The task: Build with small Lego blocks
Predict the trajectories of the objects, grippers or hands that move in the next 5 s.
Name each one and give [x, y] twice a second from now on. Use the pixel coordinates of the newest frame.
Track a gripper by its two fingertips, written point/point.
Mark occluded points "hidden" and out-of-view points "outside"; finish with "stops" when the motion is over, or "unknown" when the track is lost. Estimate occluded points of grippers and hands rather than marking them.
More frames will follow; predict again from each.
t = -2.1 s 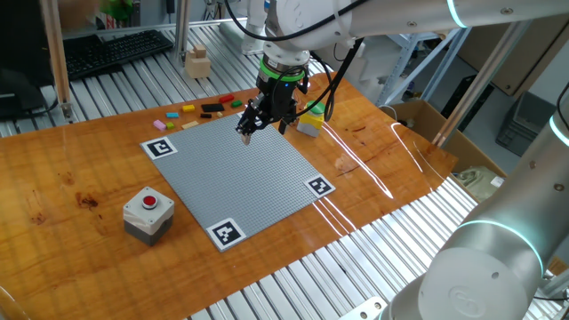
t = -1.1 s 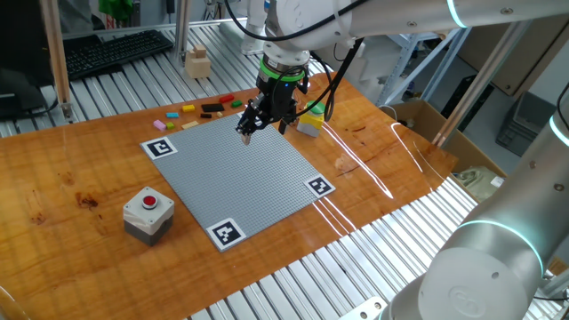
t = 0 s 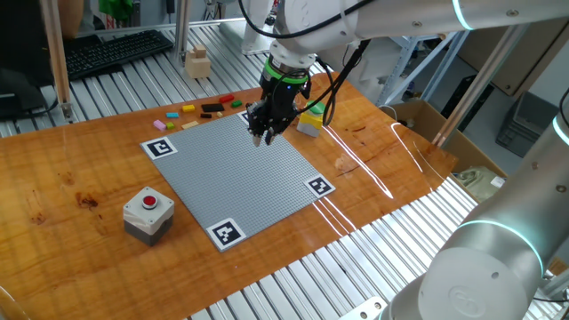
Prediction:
gripper: [253, 145]/[268, 143] [259, 145]/[259, 145] [260, 145]/[260, 145] [255, 134]/[255, 134] [250, 129]/[250, 129] [244, 125]/[244, 125] [243, 121]/[243, 121] stops

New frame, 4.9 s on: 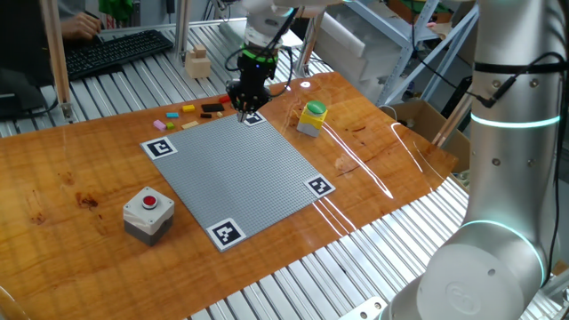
gripper: [240, 121]/[240, 121] [239, 119]/[239, 119] [237, 111]/[237, 111] [236, 109]/[236, 109] [235, 103]/[235, 103] [233, 99]/[238, 102] [236, 98]/[241, 101] [237, 103]/[242, 106] stops

